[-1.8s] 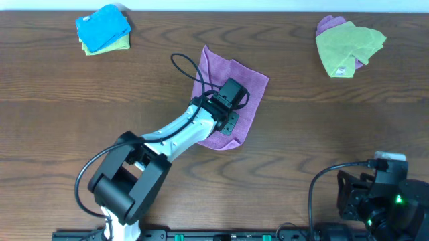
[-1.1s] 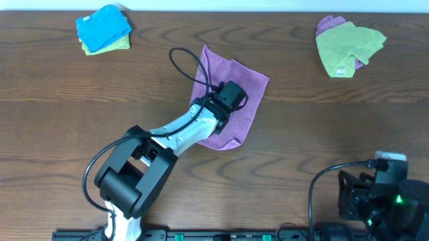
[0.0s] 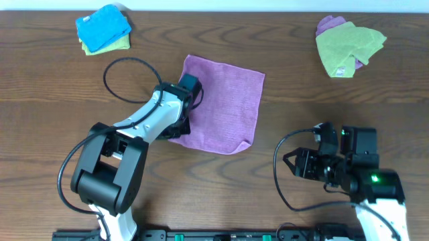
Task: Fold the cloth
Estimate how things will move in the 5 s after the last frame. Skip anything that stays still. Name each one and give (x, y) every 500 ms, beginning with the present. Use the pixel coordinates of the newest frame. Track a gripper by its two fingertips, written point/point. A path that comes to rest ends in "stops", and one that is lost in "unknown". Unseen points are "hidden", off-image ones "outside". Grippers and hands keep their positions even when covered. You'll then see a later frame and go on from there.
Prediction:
purple cloth: (220, 105) (219, 107) (218, 109) (218, 110) (218, 110) (218, 111) (220, 103) (221, 95) (220, 88) (220, 86) (221, 83)
robot's left gripper: (171, 137)/(172, 137) (184, 143)/(185, 143) (180, 140)/(181, 140) (180, 138)/(180, 138) (180, 138)/(180, 138) (180, 138)/(180, 138) (178, 121)/(179, 121) (180, 91)/(181, 91) (175, 73)/(176, 73) (179, 63)/(179, 63) (184, 51)/(184, 51)
robot's right gripper: (284, 157)/(297, 160) (273, 149)/(286, 154) (252, 144)/(262, 150) (252, 140)/(260, 149) (246, 145)/(252, 152) (251, 153)/(251, 153) (256, 131)/(256, 131) (257, 103)/(257, 103) (253, 95)/(253, 95) (253, 80)/(253, 80) (259, 67)/(259, 67)

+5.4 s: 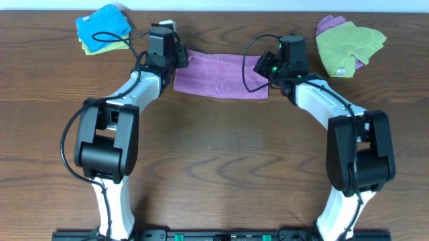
purple cloth: (221, 76) (222, 80) (222, 81) (222, 81) (222, 81) (223, 82) stops
robot's left gripper: (180, 49)/(181, 49) (183, 66)/(183, 66) (180, 72)/(184, 72) (174, 50)/(178, 50) (193, 62)/(193, 62) (195, 75)/(195, 75) (194, 85)/(194, 85) stops
robot's right gripper: (259, 61)/(259, 61) (260, 79)/(260, 79) (256, 81)/(265, 86) (269, 70)/(281, 77) (299, 83)/(299, 83) (296, 86)/(306, 90) (256, 91)/(275, 102) (256, 83)/(275, 94) (250, 77)/(265, 88) (257, 80)/(268, 92) (251, 82)/(258, 91)

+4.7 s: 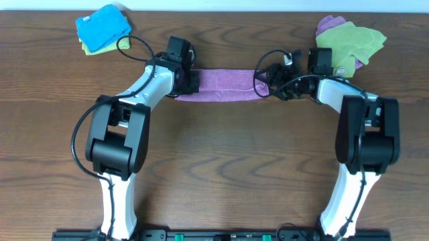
purple cloth: (223, 86) (223, 85) (224, 83) (222, 82) (212, 82) (213, 77) (211, 79) (206, 81) (202, 81) stops
robot's left gripper: (195, 87)/(195, 87) (195, 87)/(195, 87) (195, 87)/(195, 87) (198, 87)/(198, 87) (198, 87)/(198, 87) (198, 86)/(198, 86) (197, 80)/(197, 80) (160, 47)/(160, 47) (130, 49)/(130, 49) stops
robot's right gripper: (254, 78)/(263, 90) (248, 92)/(249, 93) (249, 92)/(249, 92) (246, 77)/(246, 77) (228, 76)/(228, 76) (226, 67)/(226, 67) (227, 72)/(227, 72) (223, 75)/(223, 75) (206, 77)/(206, 77) (193, 85)/(193, 85) (196, 84)/(196, 84)

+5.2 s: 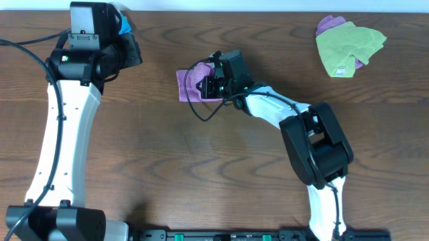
purple cloth: (199, 83) (199, 82) (198, 82) (198, 82) (198, 82) (193, 80) stops
robot's left gripper: (131, 49)/(132, 49) (131, 49)/(132, 49) (131, 47)/(131, 47) (131, 45)/(131, 45) (118, 39)/(122, 38) (116, 40)/(122, 38) (118, 41)/(122, 40) (128, 58)/(132, 57) (139, 81)/(153, 77) (161, 87)/(177, 82) (176, 84)/(189, 80)
robot's right gripper: (197, 86)/(197, 86) (198, 80)/(198, 80) (181, 78)/(197, 78) (178, 75)/(192, 77) (172, 63)/(188, 65) (167, 63)/(177, 68) (166, 56)/(175, 63) (227, 67)/(252, 73) (314, 184)/(355, 174) (323, 199)/(361, 196) (324, 199)/(361, 197)

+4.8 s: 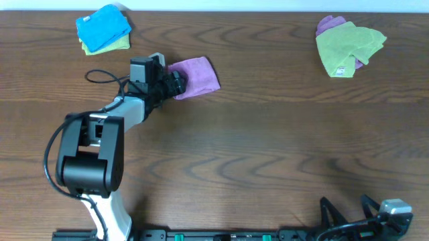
purple cloth: (192, 78) (194, 78) (186, 47) (158, 12) (108, 3) (107, 8) (97, 8) (96, 9) (96, 11) (96, 12) (94, 17)
robot's left gripper: (172, 84)/(189, 80) (187, 82)/(187, 82) (197, 51)/(197, 51) (142, 1)/(143, 1) (102, 5)/(103, 5) (101, 10)/(101, 10) (86, 11)/(87, 11) (90, 15)/(90, 15) (89, 12)/(89, 12) (89, 16)/(89, 16) (84, 28)/(93, 22)
robot's right gripper: (323, 199)/(361, 197) (324, 198)/(361, 198) (327, 198)/(364, 199) (327, 198)/(364, 200) (332, 196)/(368, 202) stops

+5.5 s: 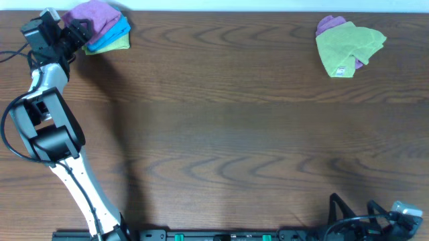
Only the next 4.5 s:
robot's left gripper: (78, 34)/(91, 25) (51, 38)/(67, 27) (70, 8)/(70, 8) (96, 18)/(96, 18) (105, 30)/(106, 30) (101, 16)/(101, 16) (90, 25)/(90, 25) (92, 112)/(96, 112) (67, 224)/(105, 216) (61, 224)/(101, 217)

